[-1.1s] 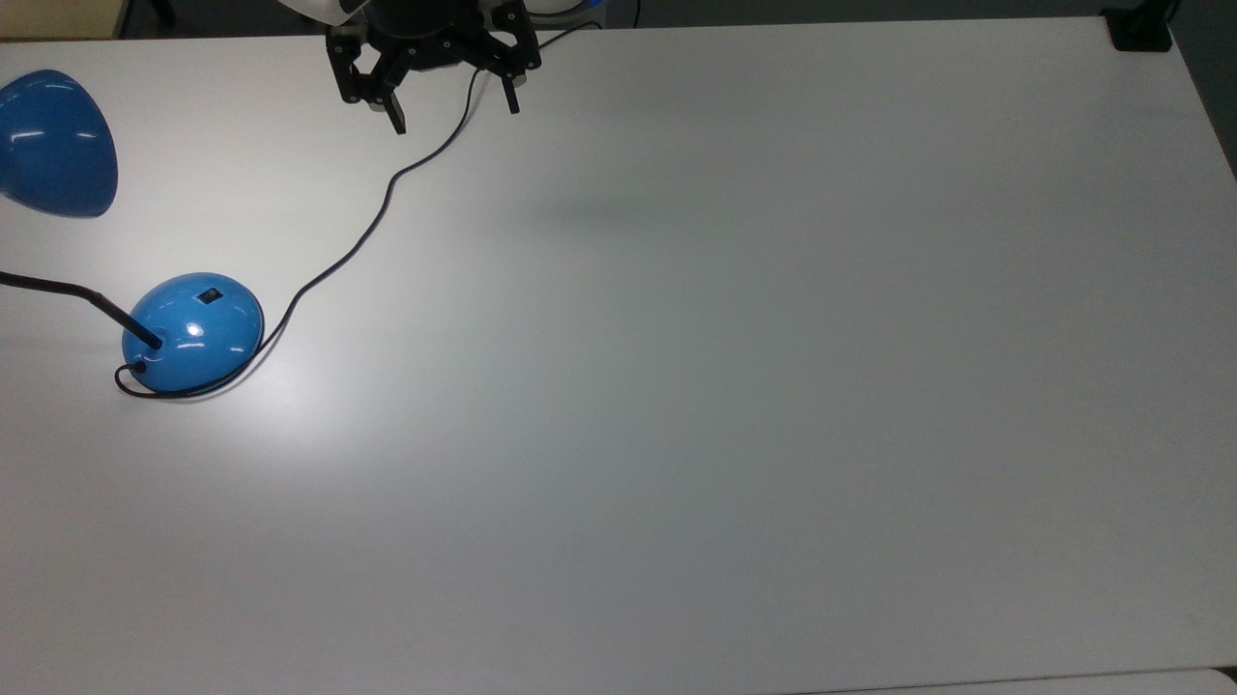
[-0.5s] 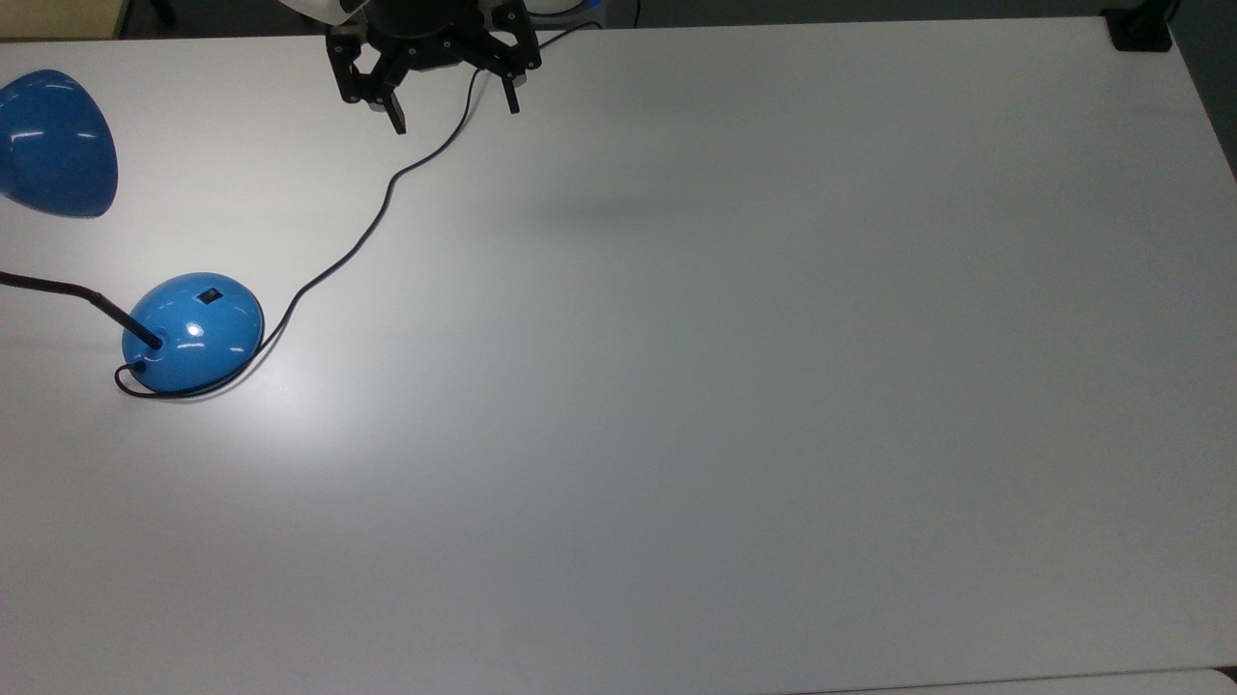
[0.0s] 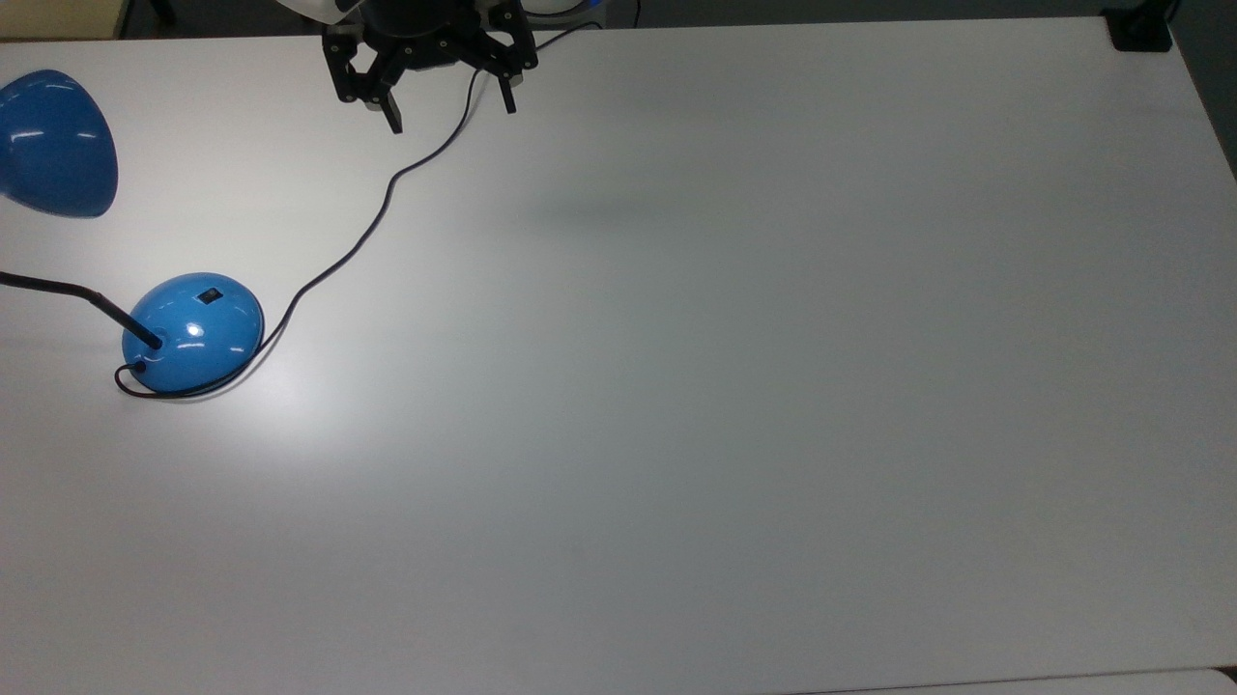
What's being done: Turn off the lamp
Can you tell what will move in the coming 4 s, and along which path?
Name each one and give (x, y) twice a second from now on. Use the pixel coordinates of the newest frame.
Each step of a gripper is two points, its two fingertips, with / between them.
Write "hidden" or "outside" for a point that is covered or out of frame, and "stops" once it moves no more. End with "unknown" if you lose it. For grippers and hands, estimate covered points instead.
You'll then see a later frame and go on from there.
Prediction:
gripper: (403, 124)/(506, 105) (321, 108)/(425, 96) (215, 127)/(313, 132) (232, 240)/(248, 244) (219, 269)/(220, 270) (214, 283)/(215, 283) (220, 290)/(221, 290) stops

